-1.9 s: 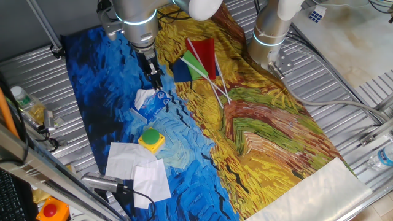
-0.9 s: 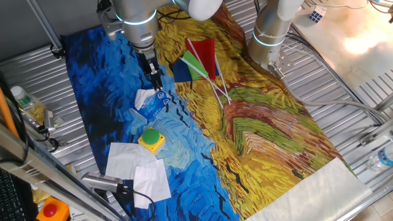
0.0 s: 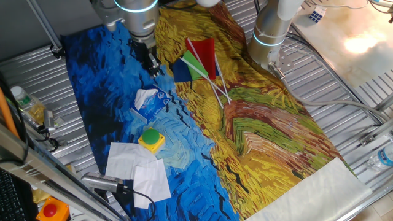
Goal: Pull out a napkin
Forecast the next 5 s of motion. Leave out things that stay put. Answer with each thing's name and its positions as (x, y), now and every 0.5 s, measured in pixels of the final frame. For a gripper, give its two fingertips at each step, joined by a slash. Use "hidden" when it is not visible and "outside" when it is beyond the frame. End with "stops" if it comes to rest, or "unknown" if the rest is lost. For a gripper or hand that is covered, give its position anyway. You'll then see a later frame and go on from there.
gripper: (152, 77)/(144, 68) (146, 69)/(145, 68) (145, 63)/(145, 63) (145, 62)/(145, 62) (145, 62)/(145, 62) (145, 62)/(145, 62) (147, 64)/(144, 61) (148, 66)/(143, 59) (149, 68)/(143, 60) (148, 71)/(142, 64) (148, 75)/(143, 68)

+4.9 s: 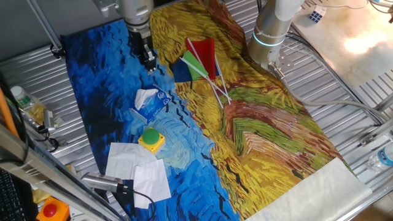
gripper: (149, 74)/(143, 67) (148, 78)/(143, 71) (145, 84)/(140, 77) (143, 89)/(138, 82) (144, 92)/(139, 85) stops

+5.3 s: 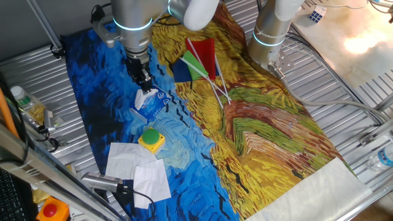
gripper: (145, 94)/(136, 84) (145, 95)/(136, 85) (145, 95)/(136, 85) (143, 98)/(134, 88) (142, 103)/(133, 93) (142, 101)/(136, 94) (142, 102)/(137, 96) (142, 101)/(137, 96) (139, 99)/(139, 99) (140, 97)/(140, 97) (140, 94)/(140, 94)

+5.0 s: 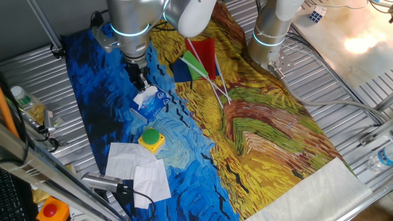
white paper napkin: (146, 96) (147, 95) (149, 94) (149, 95) (150, 97) (151, 100) (151, 102) (151, 104) (151, 105) stops
gripper: (140, 94)/(140, 94) (143, 91)/(143, 91) (145, 87)/(145, 87) (146, 85)/(146, 85) (148, 88)/(148, 88) (149, 95)/(149, 95) (151, 99)/(151, 99) (149, 103)/(149, 103) stops

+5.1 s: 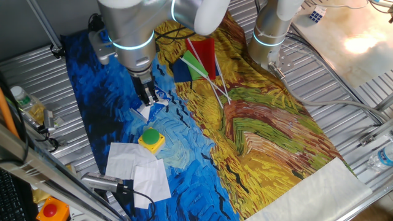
white paper napkin: (150, 107) (150, 109) (150, 108) (150, 107) (150, 107) (150, 107) (156, 115) (161, 123) (166, 134) (169, 140) (172, 144)
gripper: (148, 105)/(148, 105) (148, 105)/(148, 105) (148, 104)/(148, 104) (148, 105)/(148, 105) (148, 105)/(148, 105) (148, 105)/(148, 105) (150, 108)/(150, 108) (158, 119)/(158, 119) (163, 130)/(163, 130) (172, 142)/(172, 142) (172, 145)/(172, 145)

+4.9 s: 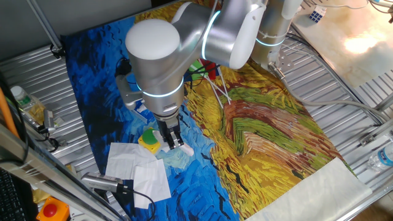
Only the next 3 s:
white paper napkin: (172, 144) (173, 146) (170, 157) stops

